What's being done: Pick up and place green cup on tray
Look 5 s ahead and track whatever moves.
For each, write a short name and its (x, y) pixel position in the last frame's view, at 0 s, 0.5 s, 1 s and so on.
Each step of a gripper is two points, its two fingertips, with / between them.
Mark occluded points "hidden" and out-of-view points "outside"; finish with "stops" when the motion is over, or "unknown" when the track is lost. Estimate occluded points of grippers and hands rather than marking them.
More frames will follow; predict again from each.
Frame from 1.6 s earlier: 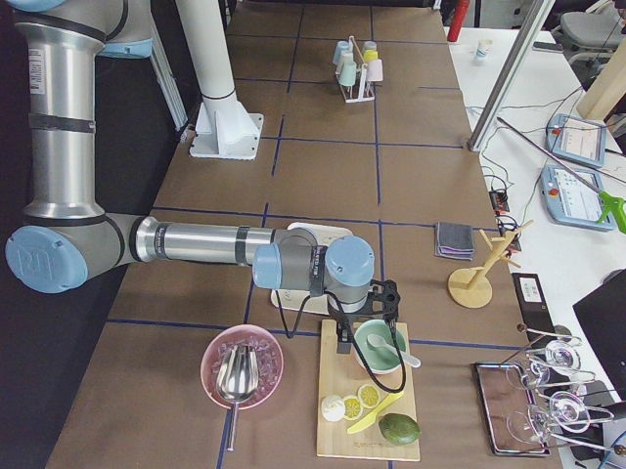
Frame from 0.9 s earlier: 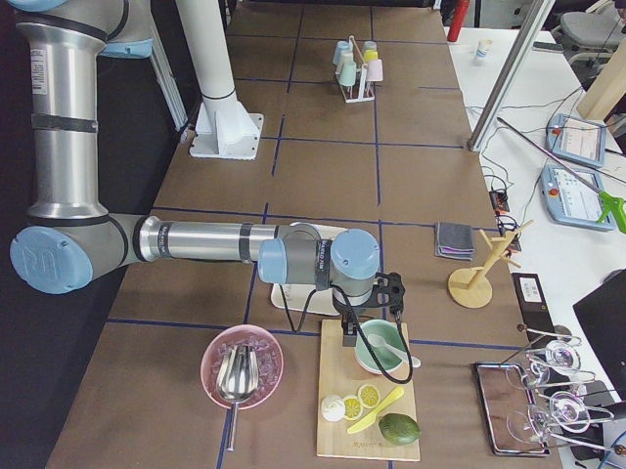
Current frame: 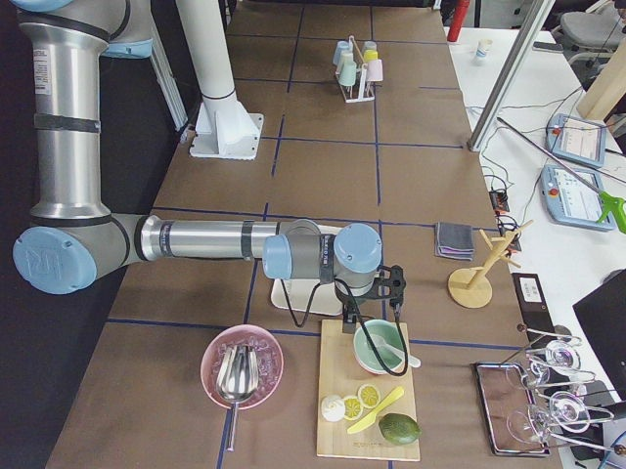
cream rectangular tray: (314, 268) (314, 268) (314, 268) (314, 268) (314, 268) (314, 268) (317, 263) (320, 257) (333, 236) (353, 204) (356, 178)
robot's right gripper: (351, 289)/(348, 323) (336, 278)/(331, 309) (319, 285)/(313, 314) (313, 293)/(306, 321) (308, 296)/(302, 323) (305, 301)/(301, 320) (304, 309)/(303, 314) (307, 303)/(307, 305) (317, 279)/(316, 281) (338, 249)/(338, 251) (356, 193)/(356, 195)

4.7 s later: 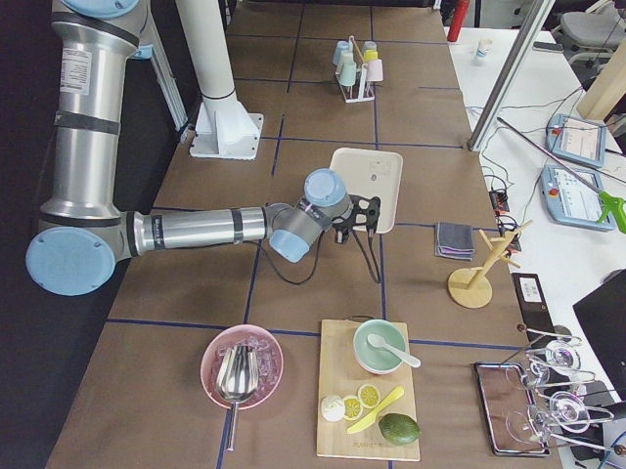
cream rectangular tray: (362, 190) (351, 169) (341, 149) (332, 131) (331, 134) stops
robot's left gripper: outside outside outside outside outside outside outside outside outside/(352, 2) (369, 2)/(351, 13) (358, 23)/(343, 27)
robot's right gripper: (351, 225)/(350, 226) (352, 176)/(352, 178) (331, 155)/(331, 156) (326, 154)/(326, 155) (330, 147)/(329, 156) (345, 141)/(343, 161) (363, 156)/(363, 176) (376, 184)/(380, 205) (375, 203)/(381, 227) (371, 212)/(375, 237) (369, 214)/(372, 239)

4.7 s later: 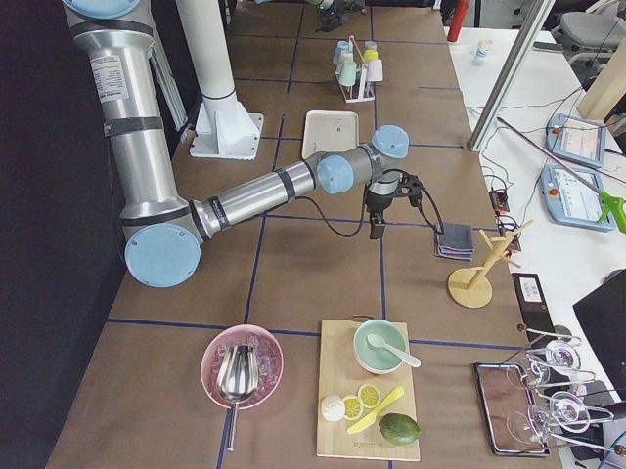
green cup: (347, 73) (347, 73) (347, 73) (347, 73) (347, 73) (347, 73) (347, 73) (348, 72) (351, 68) (353, 62) (352, 50)
robot's left gripper: (365, 11)/(348, 19) (354, 30)/(341, 29) (348, 55)/(337, 47) (349, 66)/(339, 56) (350, 72)/(340, 62) (353, 76)/(344, 66) (356, 75)/(346, 65) (357, 74)/(349, 65) (360, 69)/(353, 61) (361, 62)/(354, 55) (361, 49)/(353, 43)

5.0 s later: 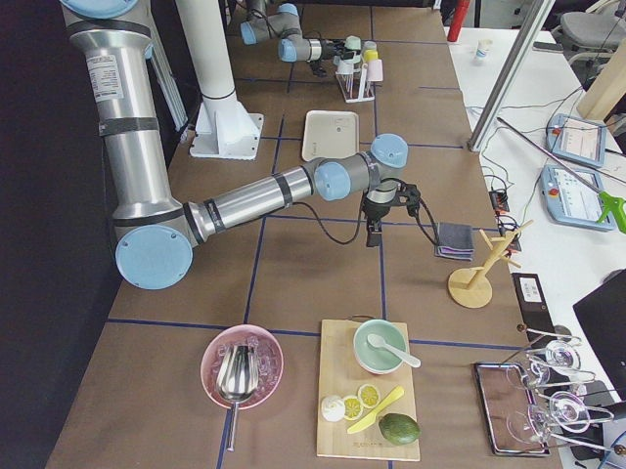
green cup: (352, 50) (353, 31) (349, 31) (344, 48) (348, 66) (348, 85) (345, 102) (341, 111) (339, 117) stops
robot's left gripper: (361, 49)/(353, 43) (364, 25)/(355, 23) (359, 25)/(348, 33) (353, 38)/(341, 52) (356, 64)/(345, 75) (356, 86)/(345, 95) (353, 105)/(342, 112) (347, 114)/(335, 118) (346, 120)/(335, 125) stops

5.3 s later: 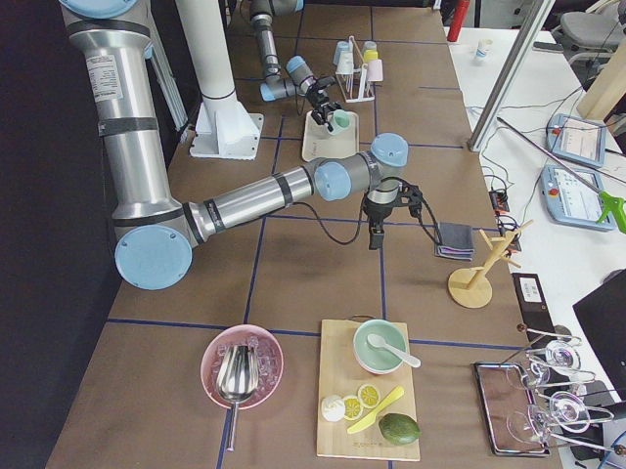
robot's left gripper: (346, 123)/(334, 129) (347, 123)/(333, 129) (348, 120)/(333, 127) (353, 102)/(337, 112) (369, 70)/(353, 81) (384, 35)/(372, 44) outside/(381, 4) outside outside outside outside
robot's right gripper: (371, 223)/(373, 248) (370, 223)/(373, 248) (370, 223)/(373, 248) (371, 223)/(374, 248) (374, 223)/(376, 249) (380, 225)/(383, 251) (373, 251)/(379, 280) (359, 274)/(365, 306) (358, 280)/(363, 314) (357, 282)/(362, 315) (355, 287)/(359, 321)

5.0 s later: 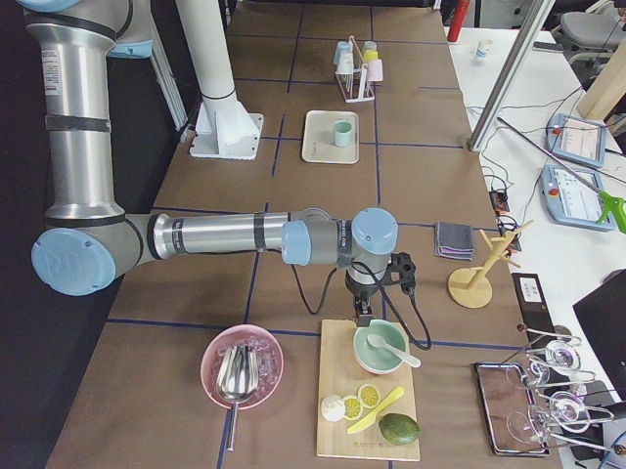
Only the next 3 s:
robot's right gripper: (355, 287)/(359, 321) (353, 291)/(355, 325) (353, 293)/(353, 327) (353, 299)/(352, 333) (349, 305)/(348, 340) (349, 309)/(347, 344) (346, 312)/(346, 348)

